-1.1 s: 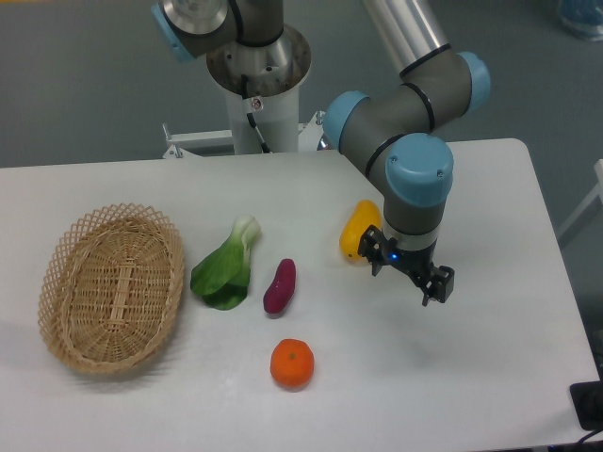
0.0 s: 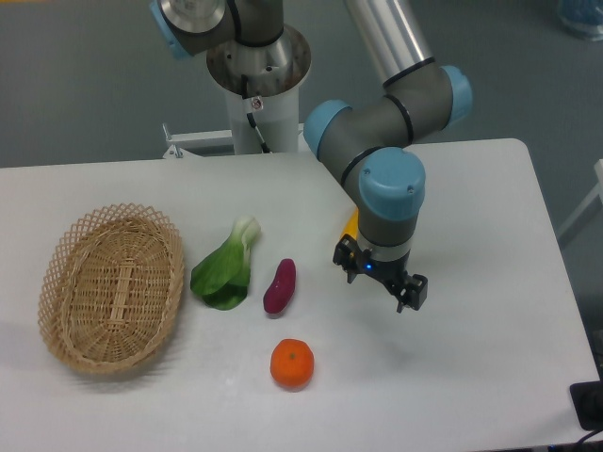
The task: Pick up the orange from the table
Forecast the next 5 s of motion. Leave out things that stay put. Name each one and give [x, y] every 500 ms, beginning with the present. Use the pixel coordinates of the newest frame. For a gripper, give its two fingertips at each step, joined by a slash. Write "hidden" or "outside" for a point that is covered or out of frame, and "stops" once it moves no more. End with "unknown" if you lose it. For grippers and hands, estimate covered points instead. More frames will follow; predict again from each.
orange: [292, 363] [292, 363] [292, 363] [292, 363] [292, 363] [292, 363] [292, 363] [293, 364] [297, 360] [313, 337] [341, 311]
gripper: [399, 306]/[353, 279] [372, 315]/[326, 291] [348, 329]/[301, 305] [338, 340]/[292, 316] [330, 353]/[282, 330] [323, 359]/[276, 336] [316, 365]/[270, 342] [315, 370]/[270, 347] [314, 365]/[281, 349] [328, 348]/[293, 333] [366, 309]/[331, 293]

